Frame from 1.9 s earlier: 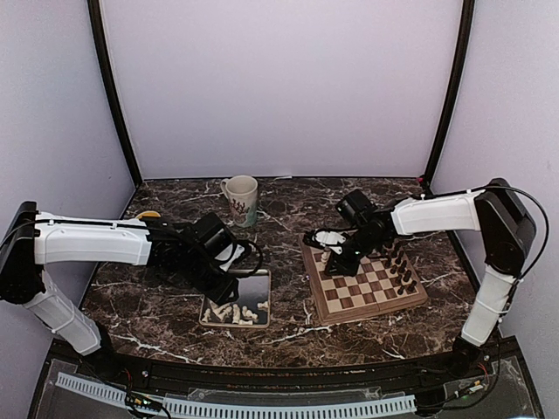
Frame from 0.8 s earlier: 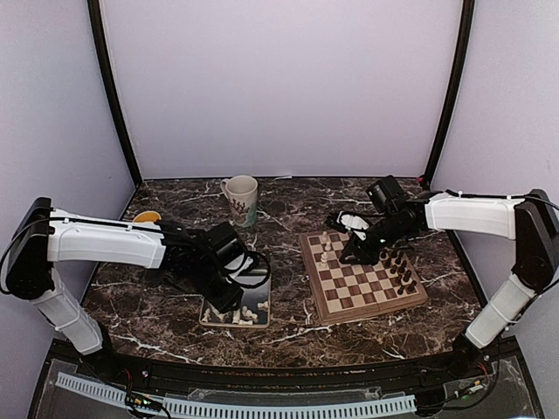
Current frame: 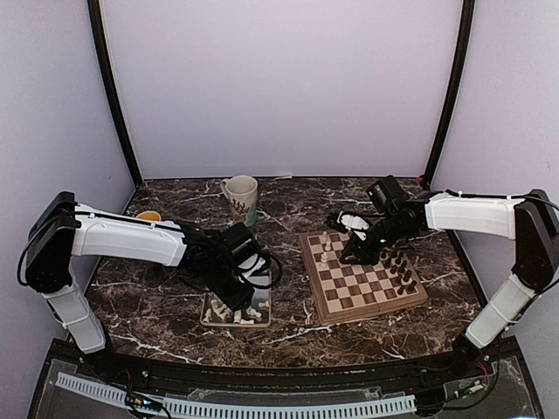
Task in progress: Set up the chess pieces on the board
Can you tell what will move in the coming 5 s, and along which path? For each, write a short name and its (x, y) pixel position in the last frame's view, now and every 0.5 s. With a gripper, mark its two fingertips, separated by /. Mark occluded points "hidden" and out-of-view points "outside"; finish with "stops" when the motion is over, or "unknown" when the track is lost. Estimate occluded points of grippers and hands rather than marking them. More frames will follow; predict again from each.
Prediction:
white pawn: (236, 309) (236, 309) hidden hidden hidden hidden hidden (327, 285) hidden hidden hidden
robot's left gripper: (240, 299)/(248, 306) (237, 290)/(246, 297) (233, 302)/(241, 308) (240, 298)/(244, 300) (277, 263)/(280, 266) (318, 274)/(320, 276) (325, 280)/(332, 287) (302, 273)/(310, 282) (239, 245)/(247, 252) stops
robot's right gripper: (342, 261)/(344, 254) (342, 261)/(344, 254) (341, 264)/(344, 257) (342, 264)/(344, 257) (352, 250)/(355, 244) (374, 221)/(378, 215) (372, 225)/(377, 218) (364, 238)/(368, 230) (336, 283)/(336, 273) (331, 290)/(331, 281) (326, 288)/(326, 283)

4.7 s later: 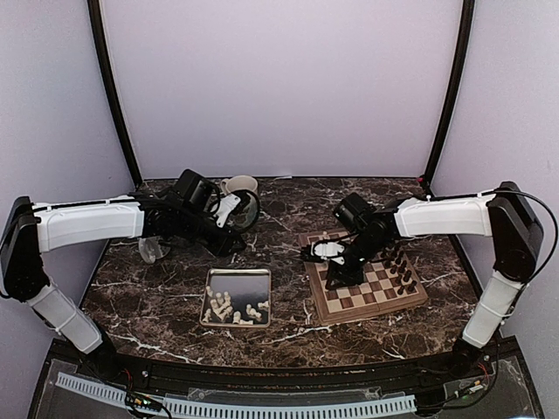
robot's left gripper: (237, 242)/(245, 247) (240, 243)/(247, 248) (240, 243)/(247, 249) (240, 243)/(247, 249) (240, 243)/(247, 249) (240, 243)/(247, 249) (240, 243)/(247, 249) (240, 244)/(248, 249) (240, 244)/(248, 249) (240, 261)/(247, 267) (249, 297)/(256, 305)
robot's right gripper: (328, 288)/(328, 279) (325, 285)/(325, 282) (350, 252)/(351, 249) (338, 252)/(339, 250) (328, 257)/(330, 254) (329, 255)/(330, 253) (330, 255)/(331, 252) (329, 257)/(333, 250) (347, 260)/(351, 251) (359, 259)/(364, 246) (358, 261)/(362, 248)

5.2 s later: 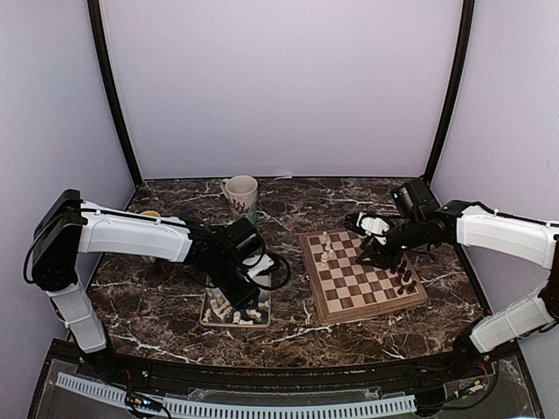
white pawn: (257, 315) (257, 315) (257, 315) (250, 302) hidden (288, 269) hidden (328, 291) stops
white pawn: (250, 310) (251, 313) (251, 313) (252, 307) (250, 299) stops
robot's left gripper: (248, 299)/(255, 307) (248, 303)/(254, 310) (250, 305)/(253, 309) (247, 292)/(250, 295) (241, 278)/(243, 279) (282, 264)/(285, 265) (329, 267)/(331, 269) (329, 283)/(333, 290) (319, 264)/(326, 273) (251, 225)/(259, 230) (246, 216)/(254, 220)
robot's right gripper: (358, 261)/(362, 248) (357, 263)/(362, 249) (357, 264)/(361, 251) (345, 244)/(349, 231) (306, 252)/(308, 242) (347, 228)/(352, 218) (377, 219)/(386, 210) (378, 216)/(387, 206) (375, 224)/(383, 213) (344, 271)/(345, 257) (331, 288)/(331, 273)

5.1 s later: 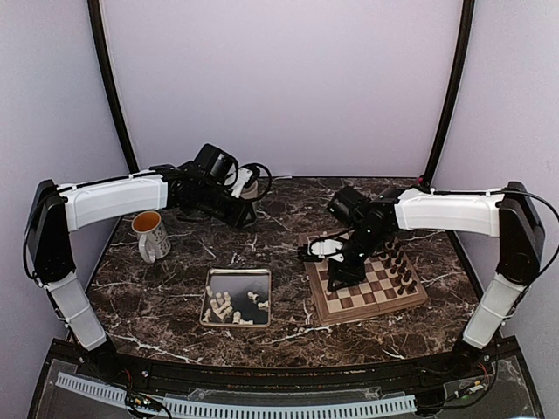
white pawn: (328, 291) (328, 291) hidden (338, 265) (334, 262) stops
robot's left gripper: (246, 215)/(255, 219) (247, 215)/(256, 220) (247, 215)/(256, 220) (247, 215)/(255, 220) (247, 215)/(255, 220) (247, 217)/(256, 221) (247, 217)/(256, 222) (247, 217)/(256, 222) (244, 233)/(252, 236) (249, 287)/(259, 286) (251, 290)/(262, 288)
robot's right gripper: (330, 290)/(330, 275) (328, 291)/(328, 281) (331, 285)/(331, 282) (339, 262)/(340, 260) (335, 261)/(336, 258) (333, 262)/(334, 258) (332, 262)/(335, 255) (343, 259)/(347, 250) (351, 236)/(355, 225) (350, 264)/(352, 253) (349, 266)/(352, 256)

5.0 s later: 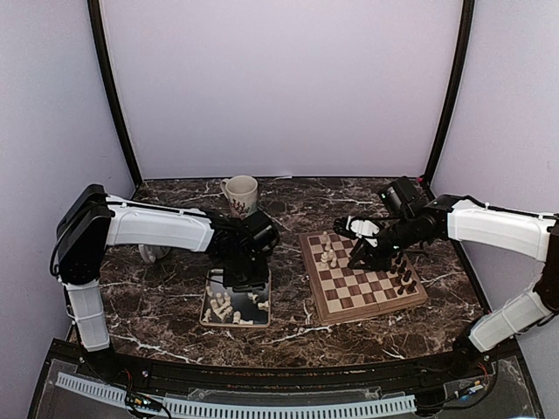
white pawn: (252, 297) (252, 297) hidden hidden hidden hidden hidden hidden hidden (307, 251) (345, 269)
robot's left gripper: (251, 290)/(262, 288) (245, 294)/(256, 293) (247, 299)/(256, 298) (247, 299)/(253, 299) (245, 294)/(250, 297) (259, 283)/(263, 286) (269, 278)/(272, 281) (271, 276)/(274, 280) (266, 274)/(275, 283) (253, 213)/(283, 231) (228, 184)/(252, 187)
robot's right gripper: (349, 266)/(352, 256) (350, 267)/(352, 256) (350, 268)/(352, 257) (350, 268)/(352, 257) (350, 233)/(354, 223) (317, 228)/(320, 224) (279, 259)/(281, 258) (273, 272)/(274, 272) (274, 275)/(275, 275) (310, 248)/(311, 246) (347, 267)/(348, 264)

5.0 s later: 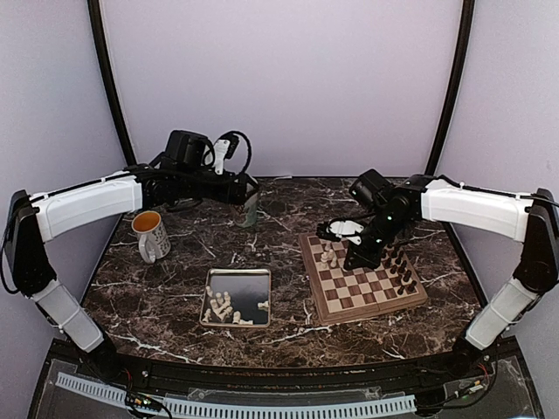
robot's left gripper: (232, 183)/(256, 187) (220, 190)/(240, 187) (221, 192)/(241, 189) (222, 192)/(241, 189) (223, 192)/(241, 190) (241, 210)/(258, 215) (227, 267)/(243, 274) (218, 281)/(231, 287) (222, 290)/(230, 295) (227, 291)/(230, 292) (260, 277)/(263, 279)
robot's right gripper: (346, 267)/(347, 264) (343, 269)/(344, 266) (339, 276)/(340, 273) (336, 275)/(337, 270) (336, 275)/(338, 267) (359, 259)/(363, 251) (363, 254)/(367, 245) stops

